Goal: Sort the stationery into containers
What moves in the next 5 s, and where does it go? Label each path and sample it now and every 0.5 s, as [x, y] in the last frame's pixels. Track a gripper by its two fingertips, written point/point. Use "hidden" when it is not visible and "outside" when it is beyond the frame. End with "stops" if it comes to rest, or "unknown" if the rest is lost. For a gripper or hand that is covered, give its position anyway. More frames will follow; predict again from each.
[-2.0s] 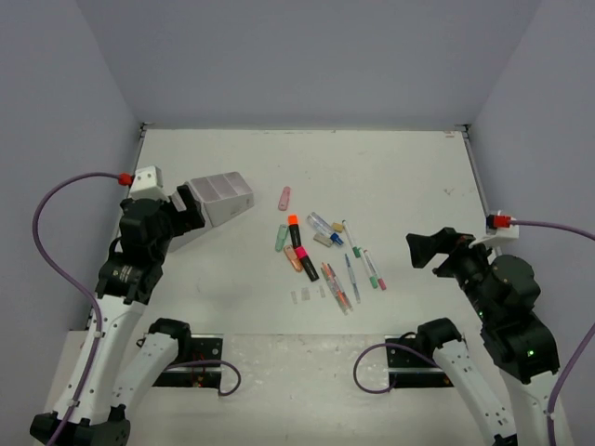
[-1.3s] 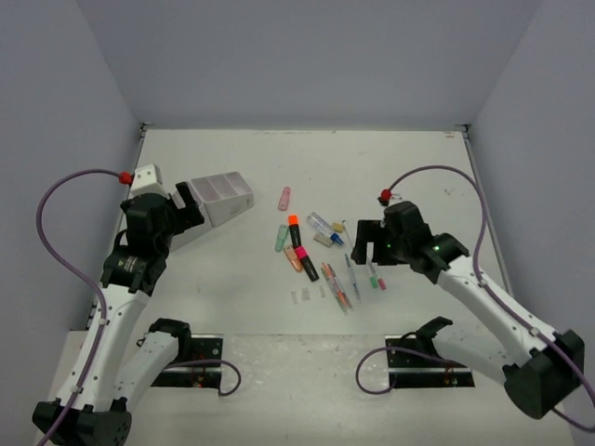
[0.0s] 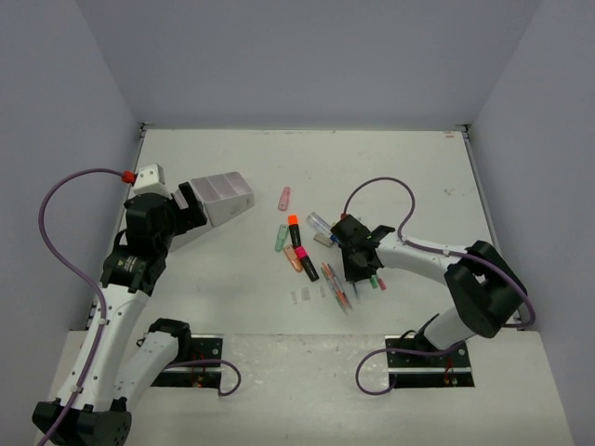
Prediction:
blue pen: [352, 278] [362, 269] [372, 260] [375, 261] stops
robot's left gripper: [165, 213]/[200, 204] [207, 220]/[241, 215] [277, 262]/[302, 265] [292, 273]/[303, 273] [290, 281]/[300, 281] [288, 287]/[295, 286] [289, 291]/[293, 290] [270, 285]/[271, 285] [284, 290]/[285, 291] [306, 307]/[306, 308] [299, 324]/[299, 326]
robot's right gripper: [350, 280]/[354, 279] [355, 273]/[356, 273] [371, 260]/[372, 260] [376, 264]/[377, 264] [377, 264]/[378, 264] [377, 265]/[378, 265] [377, 266]/[378, 266] [377, 266]/[378, 266] [375, 266]/[376, 266] [376, 265]/[377, 265] [379, 263]/[380, 263]

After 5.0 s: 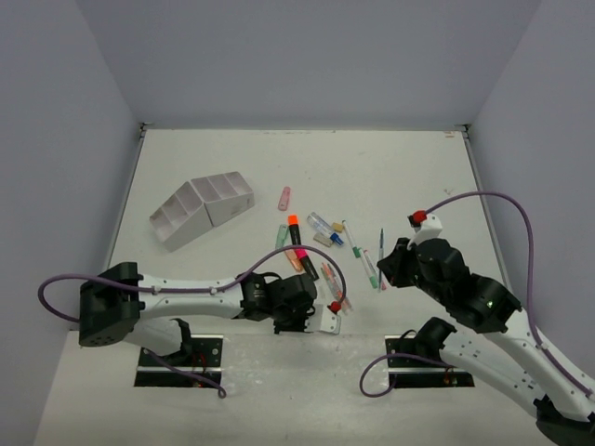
robot's left gripper: [299, 325]/[299, 326] [307, 324]/[306, 327] [309, 324]/[308, 329] [312, 292]/[313, 328] [270, 291]/[302, 300] [272, 322]/[299, 311] [280, 332]/[292, 326] [290, 332]/[302, 326] [291, 330]/[303, 324] [296, 327]/[303, 322] [300, 323]/[300, 323]

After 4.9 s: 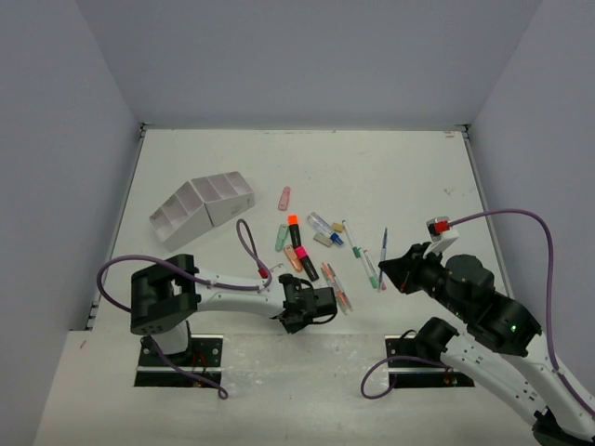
blue pen: [383, 259] [375, 262] [336, 272] [325, 271] [325, 265] [327, 263] [328, 260] [330, 257] [332, 253] [331, 250] [327, 248]
clear pen cap: hidden hidden [316, 216] [322, 220] [322, 218] [324, 219] [326, 220] [329, 221] [332, 220] [331, 219] [327, 218]
robot's left gripper: [299, 323]/[301, 322] [296, 289]/[296, 289] [305, 202]/[305, 202] [324, 219]/[324, 219] [324, 218]/[324, 218] [324, 217]/[324, 217] [326, 218]/[326, 218] [330, 222]/[330, 222] [333, 221]/[333, 221] [332, 223]/[337, 228] [336, 232]/[337, 233]
robot's right gripper: [381, 262]/[381, 262] [373, 265]/[374, 265] [328, 281]/[328, 280] [325, 272]/[325, 272] [323, 269]/[323, 268] [325, 267]/[326, 266] [326, 265]/[326, 264] [329, 259]/[329, 258] [332, 253]/[333, 252] [330, 249]/[331, 248] [321, 249]/[321, 248]

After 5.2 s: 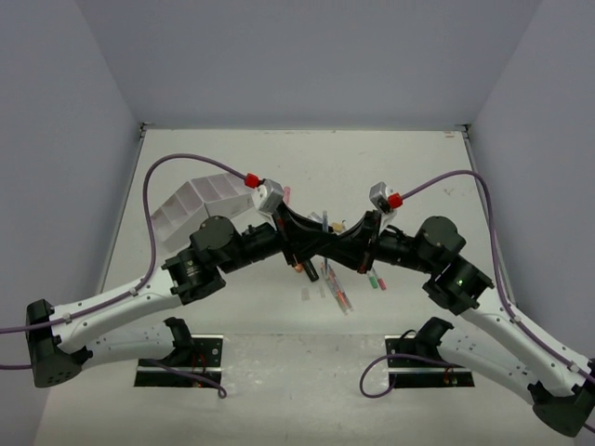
robot's left gripper: [333, 227]/[337, 235] [316, 212]/[331, 228] [318, 213]/[328, 225] [323, 215]/[326, 218] [328, 215]/[328, 216] [325, 206]/[325, 207] [328, 216]/[333, 221] [320, 220]/[328, 228] [310, 202]/[311, 202] [223, 141]/[223, 141] [202, 151]/[202, 151]
robot's right gripper: [318, 248]/[318, 247] [318, 251]/[318, 250] [317, 251]/[317, 251] [316, 253]/[316, 252] [318, 249]/[318, 249] [316, 236]/[316, 235] [317, 237]/[317, 236] [315, 240]/[316, 239] [316, 249]/[331, 218] [341, 226]/[369, 215] [334, 229]/[362, 218]

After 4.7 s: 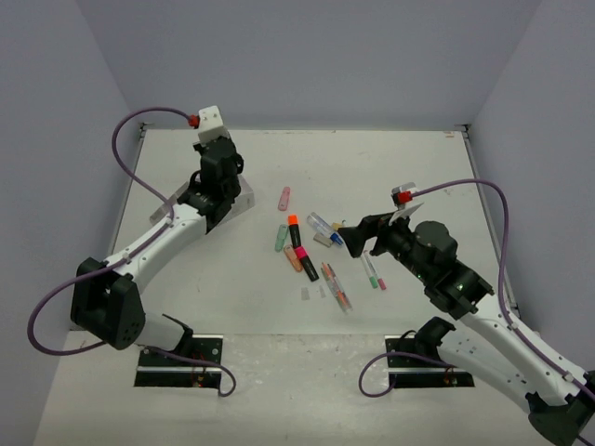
dark purple pen: [339, 285] [339, 285] [339, 285] [339, 285] [339, 285] [332, 288] [330, 289] [335, 289] [337, 288] [341, 283] [350, 274]
orange pen: [337, 286] [337, 286] [337, 286] [337, 286] [337, 286] [329, 289] stops
grey-green pen: [335, 291] [335, 291] [335, 291] [335, 291] [335, 291] [326, 294] [321, 296] stops
clear pen cap: [322, 291] [322, 291] [322, 291] [322, 291] [322, 291] [315, 293] stops
robot's left gripper: [219, 140]/[219, 139] [199, 157]/[199, 156] [184, 175]/[193, 170] [173, 175]/[201, 159] [188, 186]/[221, 177] [204, 200]/[236, 196] [206, 203]/[238, 201] [207, 205]/[239, 203] [207, 205]/[239, 203] [232, 221]/[263, 222] [271, 265]/[296, 266]
robot's right gripper: [339, 228]/[368, 217] [334, 230]/[361, 219] [332, 231]/[360, 219] [326, 236]/[345, 230] [338, 271]/[346, 269] [342, 287]/[348, 285] [341, 287]/[346, 285] [335, 287]/[341, 285] [336, 289]/[342, 288] [340, 287]/[341, 287] [350, 265]/[351, 265]

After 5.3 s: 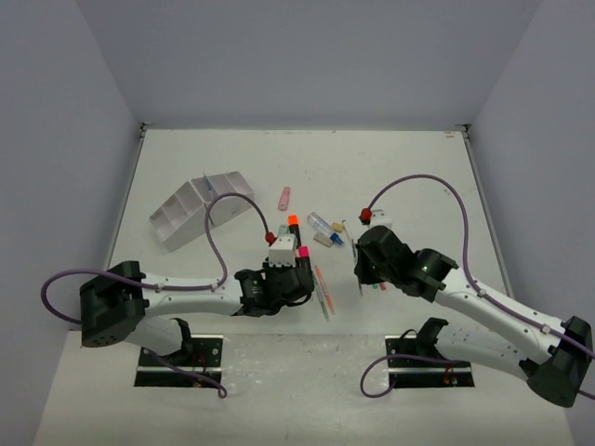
dark purple pen: [357, 268] [359, 269] [359, 269] [343, 274] [306, 282] [303, 279] [305, 275] [308, 274] [308, 268] [311, 264] [307, 258]
robot's left gripper: [286, 278]/[297, 279] [291, 284]/[297, 284] [292, 288]/[297, 288] [291, 267]/[291, 267] [292, 225]/[292, 225] [296, 224]/[296, 224] [298, 225]/[298, 225] [299, 225]/[299, 225] [304, 230]/[304, 230] [306, 230]/[310, 232] [316, 241]/[316, 241]
robot's right gripper: [357, 270]/[358, 270] [359, 271]/[360, 271] [359, 272]/[360, 271] [338, 277]/[339, 277] [302, 288]/[302, 287] [302, 281]/[302, 281] [305, 278]/[305, 277] [306, 277]/[307, 276] [308, 272]/[308, 271] [311, 267]/[311, 266] [305, 262]/[306, 259]

